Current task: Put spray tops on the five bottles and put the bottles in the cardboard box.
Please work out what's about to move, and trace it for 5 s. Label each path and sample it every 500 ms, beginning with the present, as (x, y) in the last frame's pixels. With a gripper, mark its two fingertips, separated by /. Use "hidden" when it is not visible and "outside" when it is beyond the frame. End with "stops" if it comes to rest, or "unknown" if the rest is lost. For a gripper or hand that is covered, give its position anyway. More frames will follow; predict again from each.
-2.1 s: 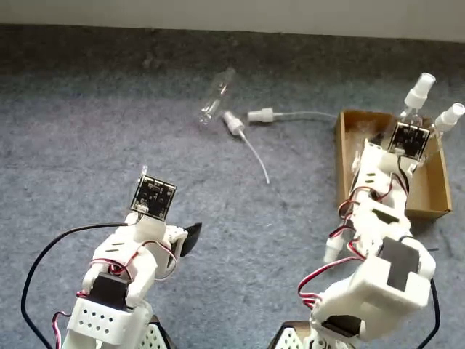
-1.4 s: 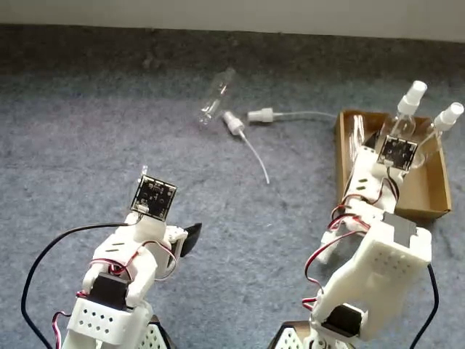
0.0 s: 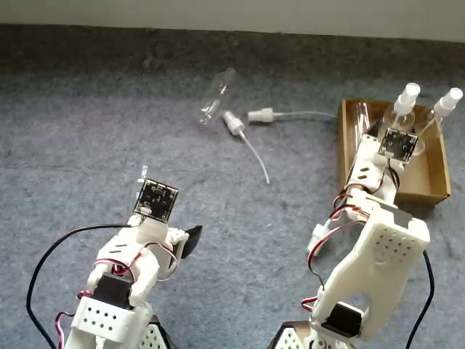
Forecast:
right gripper: (380, 119)/(406, 129) (381, 119)/(408, 129) (382, 119)/(409, 129) (382, 119)/(409, 129) (382, 119)/(409, 129) (382, 119)/(410, 127) (381, 119)/(410, 127) (381, 119)/(410, 127) (377, 119)/(411, 122) (377, 119)/(412, 122) (377, 119)/(417, 124)

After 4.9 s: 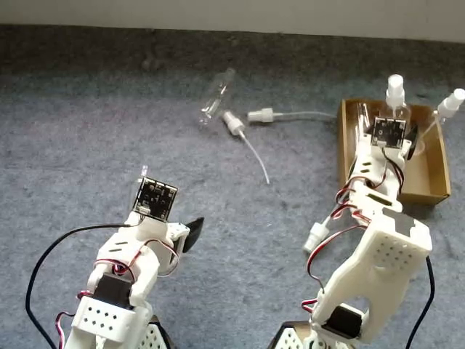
clear bottle with spray top: (394, 115) (387, 132) (384, 133) (384, 133) (384, 134) (380, 141) (390, 140) (393, 136) (386, 135) (380, 132) (379, 132)
clear bottle with spray top: (437, 121) (439, 124) (439, 124) (437, 121) (437, 121) (430, 127) (401, 123) (378, 115) (377, 116) (376, 114) (375, 112)
white spray top with tube: (328, 221) (328, 221) (328, 221) (328, 221) (328, 221) (322, 225) (312, 209) (311, 208) (310, 205) stops
right gripper: (377, 119)/(416, 124) (376, 119)/(420, 125) (373, 121)/(419, 124) (372, 121)/(419, 124) (373, 123)/(421, 126) (371, 145)/(411, 148) (374, 156)/(412, 165) (379, 156)/(418, 167) (388, 154)/(430, 167) (400, 151)/(445, 165) (413, 146)/(458, 161)

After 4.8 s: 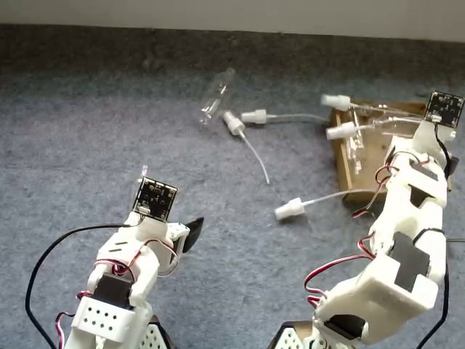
clear bottle with spray top: (379, 127) (378, 139) stops
left gripper: (153, 200)/(203, 217) (153, 200)/(203, 217) (153, 200)/(203, 217) (146, 199)/(196, 214) (137, 199)/(175, 209) (121, 198)/(154, 202) (108, 193)/(142, 193) (111, 186)/(143, 186) (113, 184)/(145, 185) stops
right gripper: (413, 145)/(458, 160) (413, 147)/(458, 162) (422, 143)/(463, 158) (408, 137)/(452, 145) (367, 133)/(411, 132) (324, 133)/(364, 127) (298, 139)/(335, 132) (297, 153)/(333, 146) (303, 165)/(339, 160) (312, 166)/(349, 161) (319, 168)/(357, 164)

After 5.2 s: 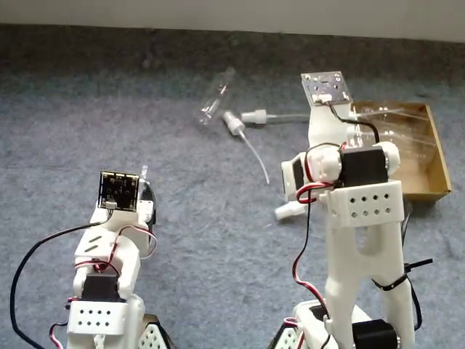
left gripper: (116, 184)/(147, 185) (116, 184)/(147, 185) (119, 194)/(149, 198) (120, 195)/(150, 199) (110, 191)/(138, 193) (110, 187)/(137, 188) (110, 186)/(137, 187) (110, 186)/(137, 187) (110, 186)/(137, 187) (90, 187)/(116, 185) (88, 192)/(114, 191)
right gripper: (320, 169)/(358, 164) (320, 169)/(358, 164) (320, 138)/(360, 134) (270, 116)/(304, 111) (247, 104)/(280, 97) (217, 103)/(251, 95) (227, 92)/(262, 84) (227, 90)/(264, 80) (182, 106)/(219, 89) (174, 111)/(210, 96) (182, 108)/(223, 94)

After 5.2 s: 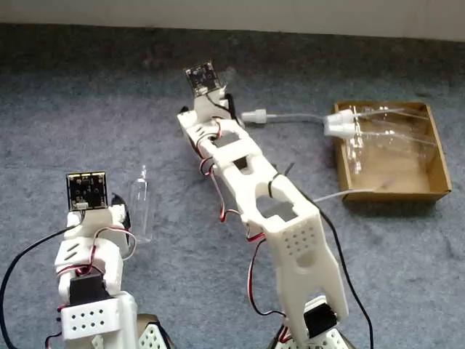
clear bottle: (217, 96) (217, 96) (206, 93) (200, 78) hidden hidden hidden hidden hidden (246, 208) (246, 208)
white spray top with tube: (245, 140) (252, 135) (254, 130) (254, 129) hidden hidden (254, 129) stops
right gripper: (185, 107)/(229, 94) (187, 115)/(229, 102) (186, 115)/(215, 105) (183, 100)/(211, 92) (202, 111)/(230, 102) (227, 129)/(255, 119) (235, 188)/(259, 177) (238, 217)/(261, 201) (235, 209)/(262, 194) (228, 192)/(260, 181) (229, 187)/(261, 191)

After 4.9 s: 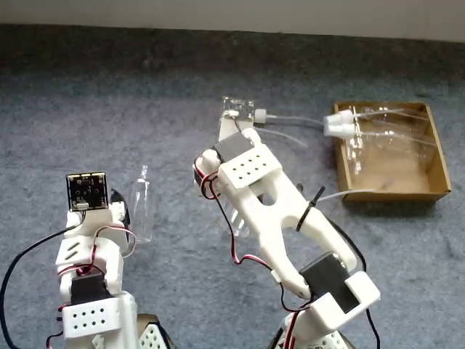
right gripper: (227, 188)/(259, 189) (237, 187)/(270, 198) (238, 189)/(270, 199) (237, 194)/(267, 201) (236, 198)/(266, 199) (242, 197)/(272, 198) (237, 207)/(265, 195) (239, 212)/(263, 193) (238, 215)/(260, 195) (237, 217)/(257, 198) (236, 217)/(256, 200)

